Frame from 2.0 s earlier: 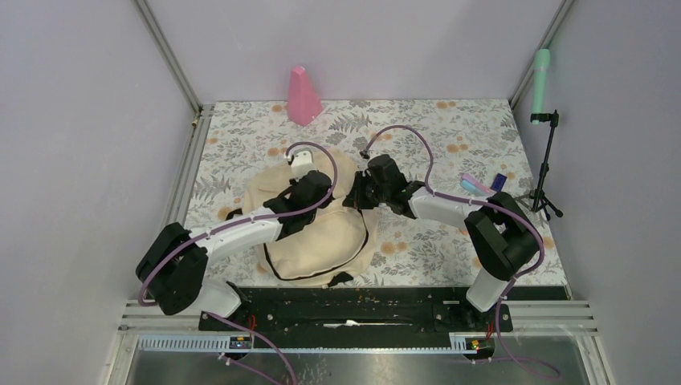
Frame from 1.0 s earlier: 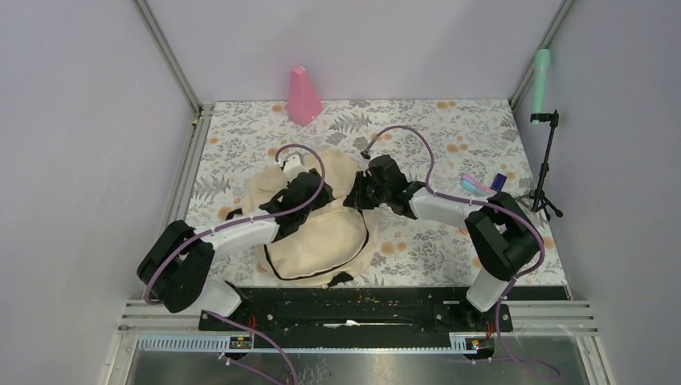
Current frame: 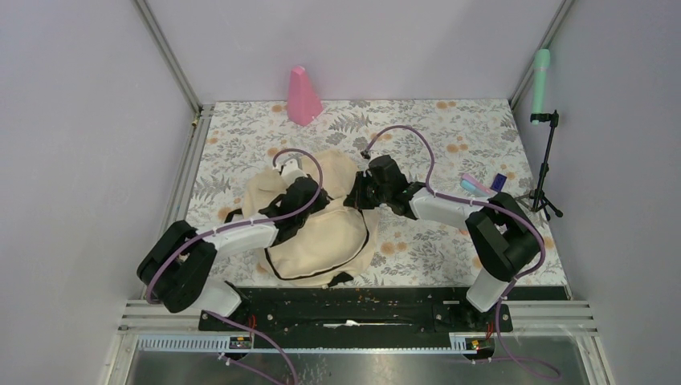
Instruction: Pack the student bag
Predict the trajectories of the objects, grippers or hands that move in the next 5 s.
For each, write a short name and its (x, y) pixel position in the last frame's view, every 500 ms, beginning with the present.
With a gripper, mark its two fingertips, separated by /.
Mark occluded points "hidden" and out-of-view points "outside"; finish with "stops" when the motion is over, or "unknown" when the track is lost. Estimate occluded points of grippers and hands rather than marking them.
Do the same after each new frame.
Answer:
cream backpack: (314, 220) (317, 219) (321, 217) (321, 216) (321, 216) (322, 216) (323, 216) (328, 215) (334, 212) stops
robot's left gripper: (324, 191)/(325, 191) (310, 190)/(311, 190) (296, 193)/(296, 192) (283, 198)/(283, 197) (275, 204)/(275, 204) (272, 208)/(272, 207) (259, 217)/(260, 216) (277, 206)/(302, 202) (296, 209)/(318, 214) (311, 209)/(312, 210) (310, 211)/(311, 212)
robot's right gripper: (346, 202)/(346, 202) (350, 199)/(350, 199) (353, 198)/(353, 198) (355, 198)/(355, 198) (356, 199)/(356, 199) (357, 198)/(357, 198) (363, 199)/(363, 199) (365, 195)/(365, 195) (367, 190)/(367, 190) (373, 194)/(398, 188) (382, 244)/(402, 249)

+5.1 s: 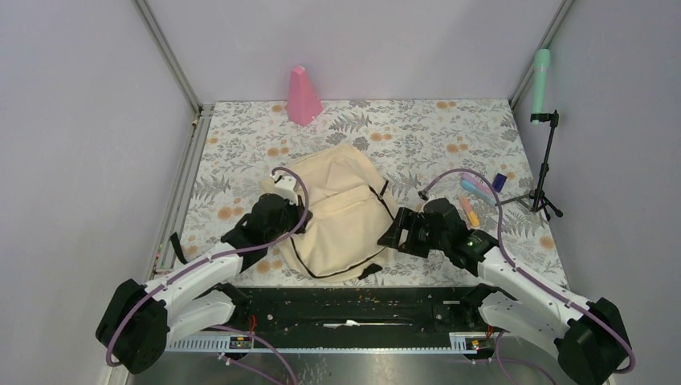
cream backpack: (333, 213) (331, 218) (326, 227) (331, 230) stops
robot's left gripper: (310, 213)/(311, 213) (309, 224)/(310, 224) (338, 240)/(343, 242) (322, 220)/(348, 230) (296, 214)/(326, 213) (295, 218)/(324, 215) (293, 217)/(321, 214) (295, 218)/(325, 216) (295, 215)/(322, 209) (291, 207)/(317, 196) (299, 208)/(321, 202)
robot's right gripper: (378, 241)/(397, 248) (375, 231)/(375, 231) (363, 187)/(364, 187) (367, 177)/(391, 170) (343, 213)/(363, 206) (338, 227)/(352, 222) (342, 224)/(352, 220) (324, 226)/(338, 220) stops

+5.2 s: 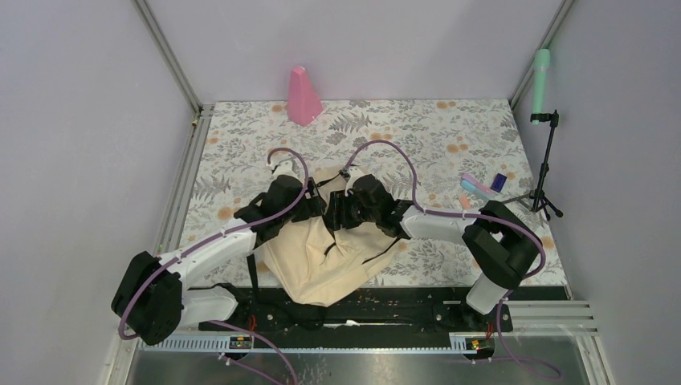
grey highlighter with orange cap: hidden hidden hidden hidden hidden (456, 218) (456, 218) (454, 218) (450, 217) (446, 216) (433, 210)
robot's left gripper: (303, 209)/(325, 204) (314, 215)/(319, 214) (314, 214)/(314, 214) (310, 214)/(311, 215) (307, 204)/(308, 204) (298, 203)/(298, 203) stops
robot's right gripper: (321, 224)/(333, 220) (326, 224)/(335, 221) (349, 215)/(349, 215) (356, 215)/(356, 215) (374, 203)/(401, 197) (441, 212)/(467, 219) (445, 209)/(469, 218) (443, 211)/(465, 220) (435, 219)/(452, 226) (439, 226)/(447, 228) (435, 215)/(442, 217)

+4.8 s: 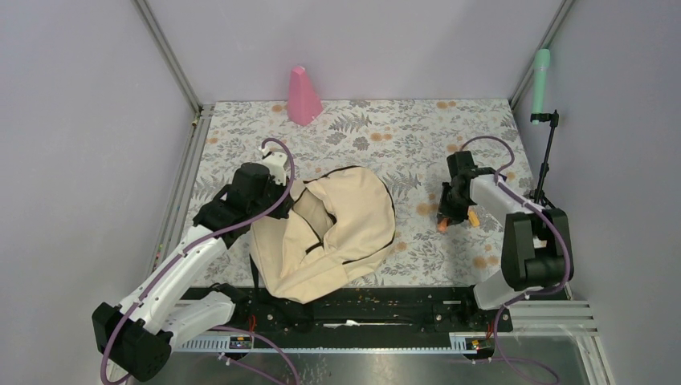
grey highlighter with orange cap: (445, 214) (405, 202) (338, 226) (317, 215) (314, 212) hidden hidden hidden hidden hidden hidden
robot's right gripper: (440, 222)/(446, 223) (396, 211)/(403, 211) (335, 239)/(340, 237) (314, 227)/(320, 225) (314, 223)/(320, 221) (308, 228)/(317, 225) (308, 226)/(323, 221) (339, 209)/(356, 202) (408, 196)/(430, 197) (447, 199)/(471, 211) (457, 202)/(479, 215)

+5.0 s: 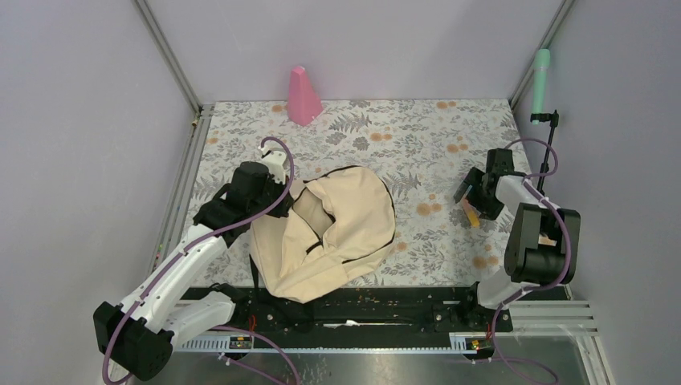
peach highlighter with yellow cap: (469, 211) (465, 210) (464, 209) (461, 208) (459, 207) (440, 194) (375, 201) (332, 213) (319, 221) (311, 211) (311, 213)
robot's right gripper: (457, 202)/(480, 215) (450, 203)/(469, 216) (454, 210)/(469, 220) (454, 214)/(461, 217) (452, 214)/(458, 217) (437, 203)/(443, 204) (372, 208)/(377, 207) (330, 228)/(335, 227) (322, 232)/(328, 231) (309, 218)/(315, 217) (306, 231)/(311, 229)

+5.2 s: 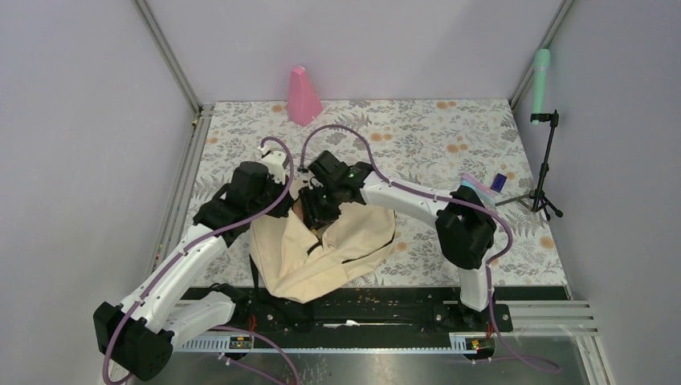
robot's right gripper: (305, 231)/(314, 228) (307, 225)/(322, 219) (351, 200)/(371, 192) (428, 187)/(454, 190) (461, 183)/(484, 193) (466, 182)/(489, 192) (459, 184)/(481, 194) (461, 184)/(483, 195) (468, 178)/(491, 190) (467, 184)/(490, 196) (462, 196)/(482, 207)

